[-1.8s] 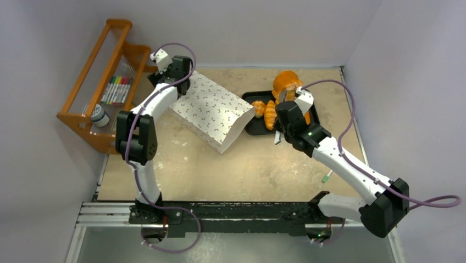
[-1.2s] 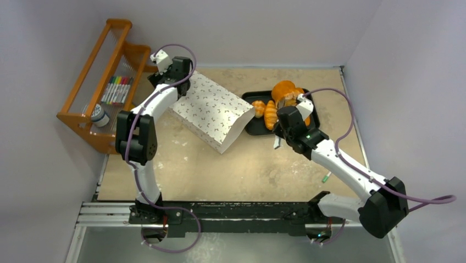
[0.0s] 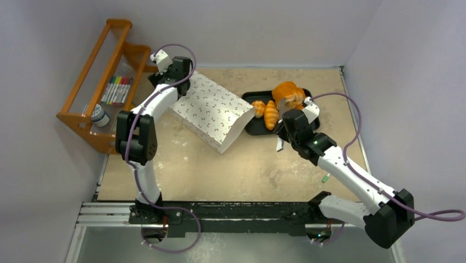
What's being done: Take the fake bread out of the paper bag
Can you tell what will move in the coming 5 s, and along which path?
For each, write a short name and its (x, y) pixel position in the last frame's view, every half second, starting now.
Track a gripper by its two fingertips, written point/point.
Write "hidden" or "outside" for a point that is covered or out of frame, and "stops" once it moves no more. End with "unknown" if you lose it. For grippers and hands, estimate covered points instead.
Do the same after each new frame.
white patterned paper bag: (211, 111) (211, 111) (211, 111) (211, 111) (204, 110) (199, 112) (197, 115) (195, 114) (194, 112) (193, 110) (193, 107)
metal tongs: (283, 124) (280, 127) (268, 140) (248, 151) (221, 146) (212, 145) (208, 146) (205, 141) (203, 137) (200, 132) (196, 132)
robot's right gripper: (278, 126)/(284, 129) (277, 126)/(283, 129) (264, 142)/(270, 144) (244, 154)/(251, 154) (216, 147)/(222, 145) (203, 149)/(209, 146) (202, 155)/(209, 152) (203, 147)/(210, 144) (198, 142)/(205, 140) (198, 140)/(205, 137) (193, 138)/(201, 136)

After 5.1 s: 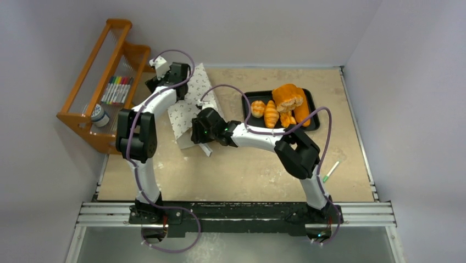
yellow bread slice: hidden hidden hidden hidden (205, 141) (243, 135) (262, 128) (265, 112) (263, 110) (260, 113) (257, 115)
metal tongs: (194, 132) (190, 132) (193, 132) (209, 150) (231, 170) (264, 172) (271, 165) (269, 149) (268, 147) (267, 149) (263, 152)
robot's right gripper: (193, 138)/(201, 137) (188, 137)/(195, 136) (193, 136)/(194, 136) (204, 140)/(205, 140) (232, 175)/(234, 174) (267, 175)/(268, 175) (271, 172)/(272, 172) (266, 153)/(268, 154) (262, 151)/(263, 151) (261, 155)/(266, 155) (263, 154)/(268, 155)

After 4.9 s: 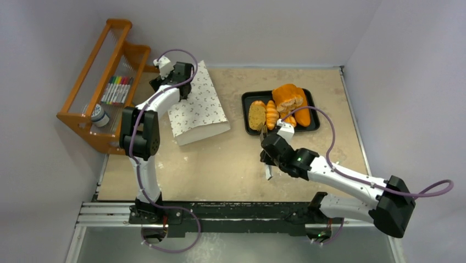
metal tongs: (266, 151) (255, 155) (245, 160) (231, 150) (217, 137) (209, 126) (205, 122) (204, 125) (202, 133) (201, 129) (200, 121)
robot's left gripper: (159, 94)/(175, 84) (159, 93)/(175, 82) (161, 83)/(178, 72) (161, 76)/(177, 65) (160, 75)/(175, 64) (163, 77)/(177, 66) (162, 79)/(177, 69) stops
robot's right gripper: (262, 154)/(268, 155) (264, 155)/(268, 155) (243, 162)/(247, 161) (217, 155)/(221, 154) (211, 141)/(215, 140) (210, 127)/(213, 126) (204, 128)/(210, 126) (205, 128)/(211, 126) (203, 136)/(211, 134) (200, 134)/(209, 131) (199, 123)/(209, 121)

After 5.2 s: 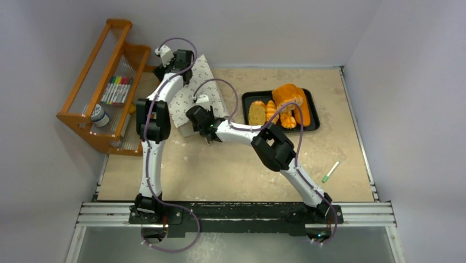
white patterned paper bag: (196, 97) (198, 97) (199, 99) (194, 113) (190, 123) (193, 118) (196, 113) (197, 104) (198, 103) stops
metal tongs: (199, 118) (202, 118) (205, 122) (210, 141) (215, 156) (218, 145) (221, 134) (218, 123) (223, 124) (228, 129) (228, 134)
robot's left gripper: (162, 81)/(176, 70) (162, 85)/(175, 73) (161, 85)/(175, 73) (161, 86)/(175, 74) (162, 85)/(176, 73) (168, 79)/(182, 67) (168, 87)/(185, 72) (180, 116)/(200, 104) (183, 121)/(204, 109) (183, 113)/(203, 99) (181, 112)/(200, 97)
robot's right gripper: (199, 122)/(208, 120) (203, 117)/(204, 117) (211, 123)/(212, 123) (207, 136)/(208, 136) (217, 162)/(218, 161) (224, 167)/(225, 166) (226, 139)/(227, 138) (217, 122)/(218, 122) (221, 126)/(222, 125) (231, 136)/(235, 134) (229, 137)/(236, 134)

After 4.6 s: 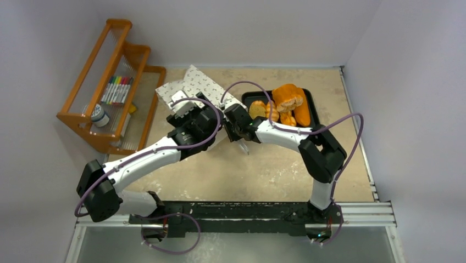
metal tongs: (229, 131) (228, 135) (227, 137) (227, 137) (227, 137) (227, 137) (227, 136) (227, 134) (227, 133) (226, 134) (222, 142)

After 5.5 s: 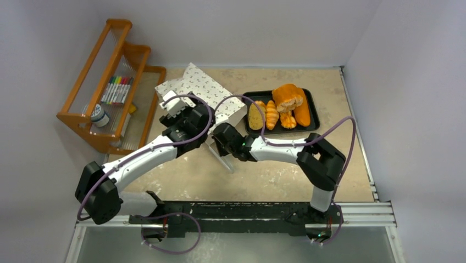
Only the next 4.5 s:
white patterned paper bag: (201, 103) (196, 109) stops
metal tongs: (210, 150) (204, 154) (221, 166) (235, 188) (232, 164) (228, 145) (226, 137) (224, 132) (234, 122) (236, 120)
robot's left gripper: (175, 115)/(194, 100) (170, 116)/(189, 100) (171, 116)/(190, 100) (166, 113)/(183, 95) (179, 108)/(195, 92) (199, 117)/(210, 104) (201, 117)/(212, 107) (207, 114)/(207, 113) (205, 110)/(206, 109) (202, 110)/(206, 106)
robot's right gripper: (219, 147)/(219, 147) (209, 149)/(209, 149) (229, 164)/(229, 164) (241, 187)/(241, 187) (242, 165)/(242, 165) (238, 144)/(238, 144) (232, 134)/(232, 134) (232, 126)/(232, 126) (250, 112)/(250, 112) (248, 111)/(248, 111)

